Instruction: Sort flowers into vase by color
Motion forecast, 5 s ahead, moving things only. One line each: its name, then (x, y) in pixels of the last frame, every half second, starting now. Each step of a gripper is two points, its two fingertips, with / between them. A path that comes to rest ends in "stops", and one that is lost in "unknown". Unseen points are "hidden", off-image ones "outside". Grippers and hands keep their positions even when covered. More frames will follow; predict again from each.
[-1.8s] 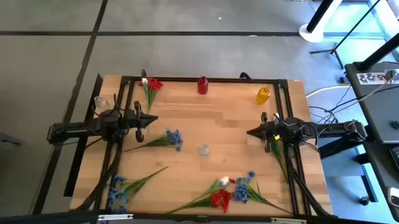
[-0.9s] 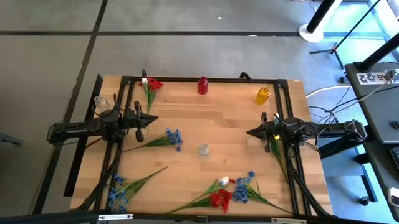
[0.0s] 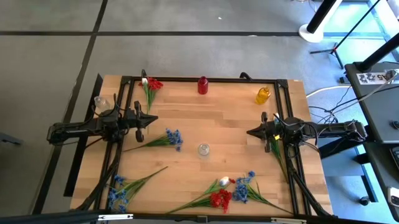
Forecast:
red flower bunch: (274, 144) (274, 144) (274, 144) (274, 144) (274, 144) (274, 144) (274, 144) (271, 141) (247, 126) (218, 78) (203, 43)
white tulip: (280, 141) (280, 141) (280, 141) (280, 141) (280, 141) (280, 141) (280, 141) (277, 140) (266, 133) (234, 135) (227, 136)
robot's left gripper: (158, 118)/(158, 118) (158, 118)/(158, 118) (158, 118)/(158, 118) (158, 118)/(158, 118) (158, 118)/(158, 118) (158, 118)/(158, 118) (158, 118)/(158, 118) (158, 118)/(158, 118) (158, 118)/(158, 118) (157, 117)/(157, 117) (139, 104)/(139, 104)
robot's right gripper: (247, 133)/(247, 133) (247, 132)/(247, 132) (250, 133)/(250, 133) (249, 123)/(249, 123) (261, 150)/(264, 148) (258, 147)/(267, 144) (265, 145)/(272, 141) (265, 141)/(268, 139) (247, 129)/(247, 128) (215, 85)/(215, 85) (197, 45)/(197, 45)

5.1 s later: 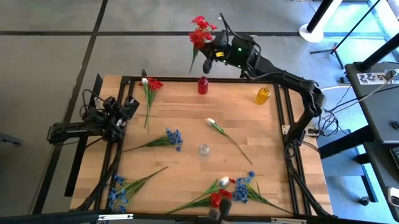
red flower bunch: (200, 37) (203, 42) (201, 49) (202, 56) (200, 59) stops
white tulip: (227, 136) (227, 136) (227, 136) (227, 136) (227, 136) (227, 136) (227, 136) (231, 137) (252, 141) (266, 151) (269, 153)
robot's left gripper: (139, 104)/(139, 104) (141, 99)/(141, 99) (145, 97)/(145, 97) (156, 89)/(156, 90) (154, 81)/(158, 83) (168, 99)/(170, 101) (172, 113)/(174, 115) (173, 113)/(175, 114) (180, 136)/(181, 138) (175, 155)/(176, 158) (175, 153)/(176, 156)
robot's right gripper: (197, 44)/(197, 44) (200, 51)/(200, 51) (199, 56)/(199, 56) (201, 64)/(202, 60) (209, 72)/(213, 64) (222, 120)/(225, 111) (214, 127)/(218, 120) (220, 129)/(222, 127) (248, 135)/(248, 134) (264, 144)/(270, 139) (238, 164)/(249, 159)

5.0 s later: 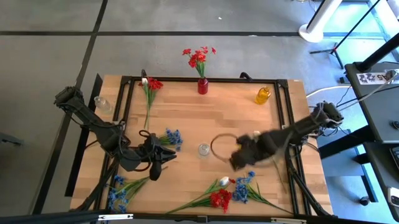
red flower bunch: (211, 200) (211, 200) (211, 200) (218, 200) (218, 186) (228, 153) (229, 130) (225, 128) (223, 129) (217, 106) (209, 76)
white tulip: (205, 194) (205, 194) (205, 194) (206, 193) (202, 187) (196, 179) stops
robot's left gripper: (175, 153)/(176, 156) (176, 154)/(177, 157) (176, 159)/(176, 162) (175, 162)/(175, 165) (174, 160)/(174, 164) (167, 150)/(166, 154) (171, 138)/(171, 141) (176, 111)/(177, 113) (178, 114)/(179, 116) (178, 122)/(178, 125) (174, 126)/(174, 128)
robot's right gripper: (238, 164)/(249, 159) (212, 205)/(220, 207) (206, 196)/(216, 199) (218, 197)/(227, 199) (219, 185)/(220, 185) (229, 150)/(229, 150) (230, 123)/(231, 122) (224, 124)/(228, 120) (219, 135)/(227, 131) (221, 137)/(224, 135) (209, 99)/(209, 99)

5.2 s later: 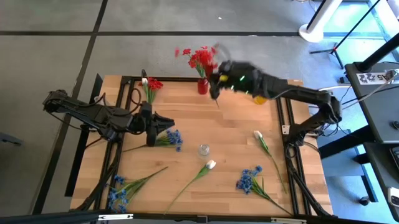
red flower bunch: (206, 65) (217, 45) (214, 49) (211, 52) (206, 59) stops
red flower bunch: (151, 93) (151, 93) (151, 93) (151, 93) (151, 93) (151, 93) (151, 93) (151, 93) (151, 93) (152, 93) (162, 90)
robot's left gripper: (174, 121)/(174, 124) (171, 99)/(172, 101) (165, 89)/(168, 90) (162, 87)/(165, 88) (161, 88)/(163, 89) (159, 90)/(161, 90) (152, 89)/(157, 91) (151, 94)/(156, 95) (150, 92)/(156, 93) (152, 95)/(155, 96) (166, 91)/(166, 91)
robot's right gripper: (207, 75)/(208, 75) (213, 50)/(213, 50) (210, 54)/(211, 53) (209, 56)/(210, 56) (206, 65)/(207, 64) (204, 69)/(209, 63) (207, 69)/(215, 59) (216, 62)/(224, 51) (230, 52)/(240, 42) (227, 65)/(235, 54) (220, 87)/(225, 72)

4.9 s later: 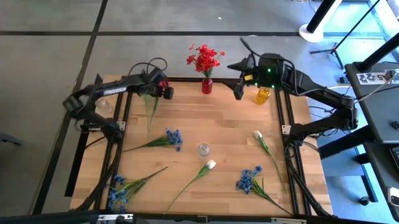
red flower bunch: (158, 90) (178, 91) (185, 118) (190, 120) (195, 117) (211, 81) (221, 60) (220, 59) (215, 61) (211, 62) (212, 63)
robot's left gripper: (161, 93)/(162, 93) (181, 95)/(181, 95) (189, 124)/(189, 124) (191, 128)/(190, 129) (191, 123)/(190, 127) (174, 127)/(174, 131) (177, 115)/(180, 117) (176, 102)/(179, 104) (175, 98)/(178, 100) (175, 97)/(178, 99) (155, 105)/(160, 106)
robot's right gripper: (221, 82)/(228, 68) (213, 108)/(216, 94) (191, 137)/(190, 123) (186, 138)/(187, 130) (188, 125)/(188, 124) (201, 81)/(201, 81) (217, 61)/(217, 61) (214, 60)/(214, 59) (210, 66)/(210, 66) (208, 75)/(209, 74) (205, 75)/(212, 67)

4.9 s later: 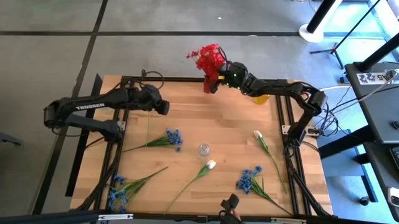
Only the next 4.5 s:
white tulip: (151, 110) (151, 110) (152, 110) (157, 110) (178, 112) (190, 118) (190, 123) (192, 123) (264, 83) (282, 67)
blue flower bunch: (163, 141) (163, 141) (163, 141) (165, 144) (174, 157) (180, 164) stops
robot's left gripper: (158, 103)/(162, 105) (148, 108)/(154, 107) (146, 105)/(152, 104) (152, 107)/(157, 107) (179, 110)/(180, 110) (193, 123)/(193, 123) (192, 129)/(192, 129) (188, 130)/(188, 135) (167, 120)/(168, 124) (181, 104)/(183, 108)
robot's right gripper: (205, 75)/(211, 69) (210, 76)/(218, 66) (219, 78)/(227, 69) (228, 78)/(237, 67) (224, 107)/(230, 94) (201, 125)/(205, 113) (189, 124)/(190, 117) (190, 119)/(191, 118) (256, 79)/(256, 79) (283, 61)/(283, 61)

